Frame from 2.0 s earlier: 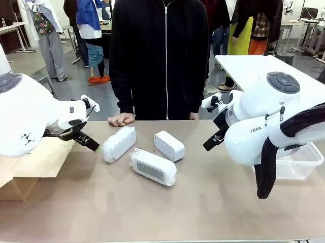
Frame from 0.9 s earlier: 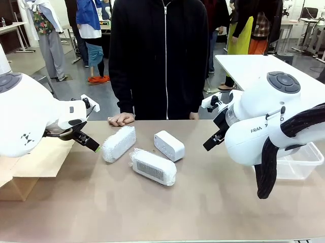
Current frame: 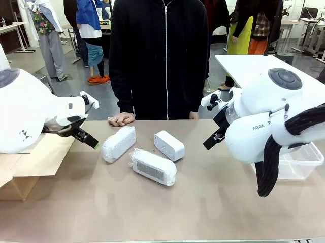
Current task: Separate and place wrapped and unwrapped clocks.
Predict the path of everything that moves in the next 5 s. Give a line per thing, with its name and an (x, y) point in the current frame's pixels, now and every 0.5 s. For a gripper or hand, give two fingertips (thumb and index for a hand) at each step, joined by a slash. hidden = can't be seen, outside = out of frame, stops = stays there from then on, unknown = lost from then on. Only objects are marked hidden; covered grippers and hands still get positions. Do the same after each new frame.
hand on the left: (124, 122)/(122, 125) (124, 122)/(122, 125) (124, 122)/(122, 125) (124, 122)/(122, 125) (124, 122)/(122, 125) (124, 121)/(122, 125) (124, 121)/(121, 124) (124, 119)/(122, 123) (125, 117)/(122, 119) (124, 114)/(121, 116) (132, 107)/(116, 121)
hand on the right: (190, 120)/(193, 123) (190, 119)/(193, 123) (190, 119)/(193, 123) (190, 120)/(193, 123) (188, 120)/(191, 124) (183, 120)/(186, 123) (180, 119)/(183, 122) (179, 118)/(183, 121) (181, 118)/(184, 121) (181, 117)/(184, 119) (184, 117)/(187, 119)
robot's left gripper: (97, 146)/(80, 136) (68, 129)/(55, 118) (51, 125)/(43, 114) (51, 123)/(44, 113) (52, 123)/(46, 112) (52, 122)/(46, 111) (50, 119)/(46, 108) stops
robot's right gripper: (223, 135)/(206, 147) (238, 116)/(228, 132) (248, 103)/(239, 119) (247, 102)/(240, 117) (248, 100)/(241, 116) (248, 99)/(242, 116) (250, 95)/(244, 112) stops

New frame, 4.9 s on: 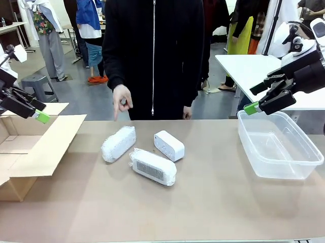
hand on the left: (132, 107)/(115, 120) (134, 106)/(119, 121) (133, 104)/(118, 119) (128, 100)/(115, 116) stops
robot's left gripper: (48, 120)/(45, 109) (48, 120)/(45, 109) (48, 120)/(45, 109) (48, 120)/(45, 109) (80, 122)/(76, 110) (114, 130)/(105, 118) (123, 136)/(113, 125) (129, 137)/(118, 127) (129, 138)/(117, 128) (128, 143)/(116, 133) (127, 145)/(117, 137)

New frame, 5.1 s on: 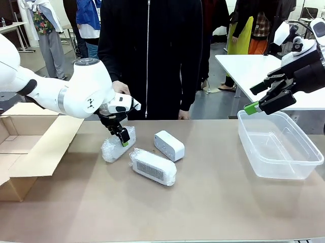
white bubble-wrapped clock: (119, 144) (118, 144) (118, 143) (108, 121) (98, 96) (100, 97) (100, 97) (100, 97) (94, 93) (68, 86) (36, 92)
hand on the left: (130, 100)/(118, 115) (127, 92)/(116, 106) (130, 98)/(124, 104) (126, 116)/(123, 120) stops
robot's left gripper: (126, 145)/(118, 138) (125, 144)/(119, 139) (125, 144)/(118, 138) (116, 122)/(107, 117) (107, 95)/(99, 91) (108, 97)/(100, 92) (108, 96)/(100, 91) (108, 96)/(100, 91) (108, 96)/(100, 91) (71, 77)/(60, 75) (44, 94)/(31, 92)

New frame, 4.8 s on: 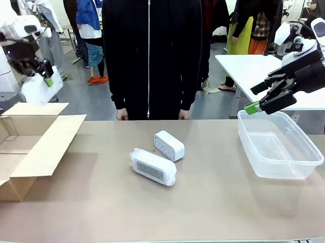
white bubble-wrapped clock: (42, 86) (26, 101) (19, 115) (26, 127) (33, 134) (34, 138) stops
robot's left gripper: (51, 85)/(39, 84) (34, 101)/(22, 100) (26, 116)/(13, 115) (36, 125)/(24, 124) (43, 129)/(26, 128) (45, 127)/(25, 125) (42, 119)/(21, 118) (23, 89)/outside (20, 89)/outside stops

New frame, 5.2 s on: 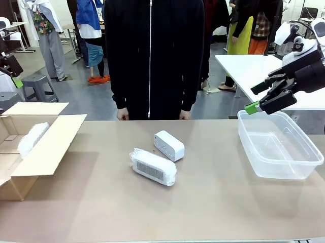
hand on the left: (127, 118)/(124, 120) (127, 118)/(124, 120) (127, 118)/(124, 120) (128, 119)/(124, 121) (130, 114)/(126, 116) (139, 87)/(132, 94) (148, 98)/(139, 111) (151, 113)/(141, 130) (150, 113)/(140, 131) (148, 110)/(140, 128) (146, 110)/(139, 129)
hand on the right: (180, 118)/(183, 120) (180, 118)/(183, 120) (179, 118)/(183, 120) (179, 118)/(183, 120) (180, 118)/(183, 120) (181, 118)/(184, 120) (186, 117)/(189, 119) (188, 117)/(191, 119) (189, 118)/(192, 120) (185, 119)/(189, 121) (183, 119)/(186, 121)
robot's left gripper: (20, 88)/outside (34, 81)/(14, 79) (28, 106)/(23, 103) (45, 97)/(40, 93) (59, 100)/(53, 94) (61, 103)/(56, 96) (60, 101)/(55, 94) (60, 101)/(55, 94) (60, 101)/(55, 94) (60, 101)/(55, 94) (80, 109)/(80, 95)

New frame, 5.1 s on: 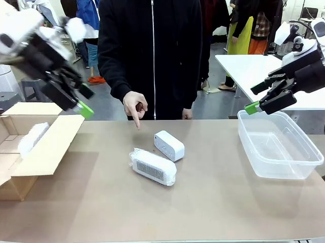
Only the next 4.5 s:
bubble-wrapped clock with grey display: (153, 167) (153, 167) (153, 167) (153, 167) (153, 167) (153, 167) (153, 167) (154, 164) (155, 157) (142, 112)
robot's left gripper: (91, 115)/(94, 98) (126, 149)/(141, 127) (140, 165)/(155, 145) (144, 169)/(158, 150) (148, 173)/(159, 154) (149, 176)/(160, 157) (150, 173)/(157, 161) (154, 169)/(155, 167) (152, 164)/(157, 153) (139, 123)/(145, 111)

